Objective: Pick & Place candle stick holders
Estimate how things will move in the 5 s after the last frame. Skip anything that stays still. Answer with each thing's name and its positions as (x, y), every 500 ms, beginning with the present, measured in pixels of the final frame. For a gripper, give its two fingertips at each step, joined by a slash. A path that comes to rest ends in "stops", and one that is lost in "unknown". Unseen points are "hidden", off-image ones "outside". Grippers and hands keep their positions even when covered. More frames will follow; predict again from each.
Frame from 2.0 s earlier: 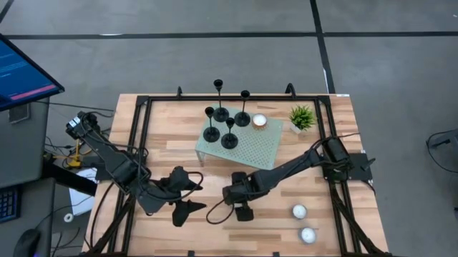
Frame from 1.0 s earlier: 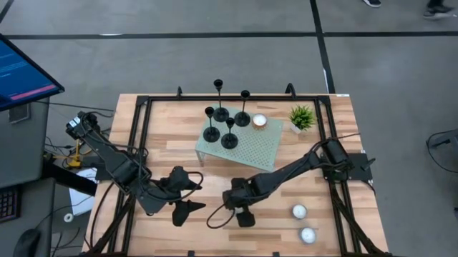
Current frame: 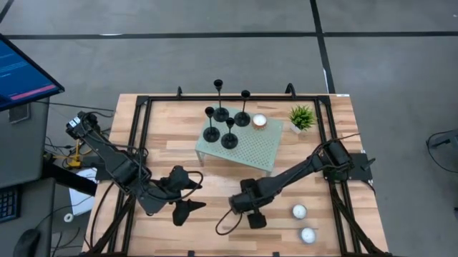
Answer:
dark patterned candle tin: hidden hidden hidden hidden (278, 138) (277, 125) stops
right gripper: (248, 189)/(253, 203) (250, 189)/(254, 204) (253, 187)/(257, 202) (271, 168)/(275, 183) (276, 130)/(279, 144) (277, 117)/(277, 132) (276, 119)/(275, 133) (276, 119)/(274, 133) (277, 115)/(274, 133) (282, 116)/(281, 137) (296, 147)/(304, 167)

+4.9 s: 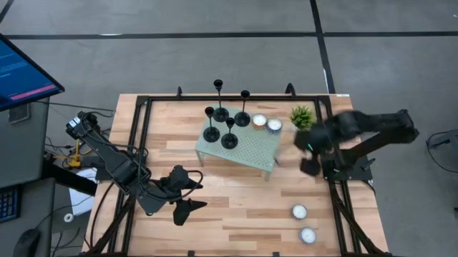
gray patterned candle tin: (299, 212) (299, 212) hidden hidden hidden hidden hidden (275, 163) (268, 157) (259, 151) (250, 144)
right gripper: (297, 136)/(303, 157) (293, 192)/(309, 206) (290, 203)/(308, 218) (290, 204)/(307, 219) (291, 205)/(306, 218) (292, 207)/(305, 217) (290, 198)/(302, 208) (276, 164)/(282, 177) (266, 150)/(270, 165) (258, 143)/(261, 159) (250, 136)/(253, 153)

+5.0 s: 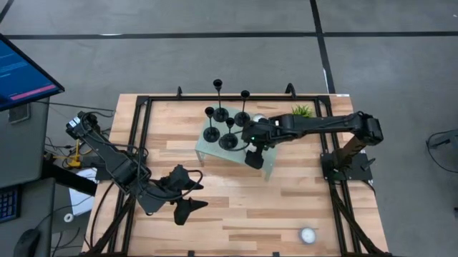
light blue candle tin: (307, 235) (307, 235) (307, 235) (307, 235) (307, 235) (307, 235) (307, 235) (305, 228) (301, 211) (288, 170) (276, 152)
right gripper: (250, 136)/(253, 153) (271, 170)/(280, 184) (292, 203)/(308, 215) (305, 224)/(323, 237) (307, 228)/(319, 245) (306, 228)/(316, 244) (305, 228)/(313, 243) (303, 221)/(309, 235) (297, 205)/(304, 218) (285, 163)/(290, 177) (273, 145)/(277, 159)

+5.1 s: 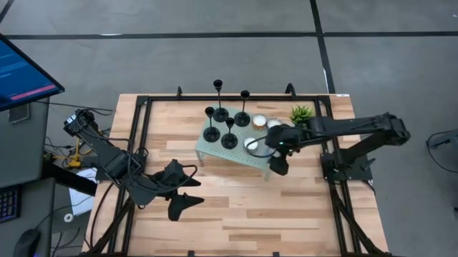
light blue candle tin: (273, 150) (268, 147) (268, 146) (268, 146) (268, 146) (268, 146) (264, 148) (265, 150) stops
left gripper: (201, 184)/(205, 200) (201, 184)/(205, 200) (201, 184)/(205, 200) (201, 184)/(205, 200) (201, 184)/(205, 200) (201, 183)/(204, 199) (200, 182)/(203, 198) (201, 181)/(204, 196) (201, 179)/(204, 195) (183, 162)/(179, 183) (151, 142)/(145, 162)
right gripper: (271, 143)/(274, 157) (266, 140)/(269, 154) (266, 139)/(269, 153) (266, 139)/(269, 153) (266, 139)/(268, 153) (266, 139)/(268, 153) (261, 139)/(265, 157) (264, 133)/(266, 153) (267, 127)/(267, 149) (319, 103)/(318, 119) (326, 106)/(324, 121)

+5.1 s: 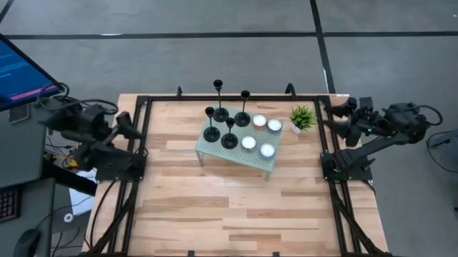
left gripper: (144, 138)/(137, 158) (150, 141)/(143, 160) (151, 150)/(140, 169) (155, 168)/(136, 184) (157, 179)/(136, 193) (160, 184)/(141, 199) (163, 189)/(147, 204) (166, 191)/(152, 205) (169, 185)/(157, 201) stops
right gripper: (324, 109)/(323, 123) (314, 118)/(314, 132) (309, 126)/(311, 140) (295, 136)/(298, 151) (292, 136)/(293, 152) (292, 137)/(291, 152) stops

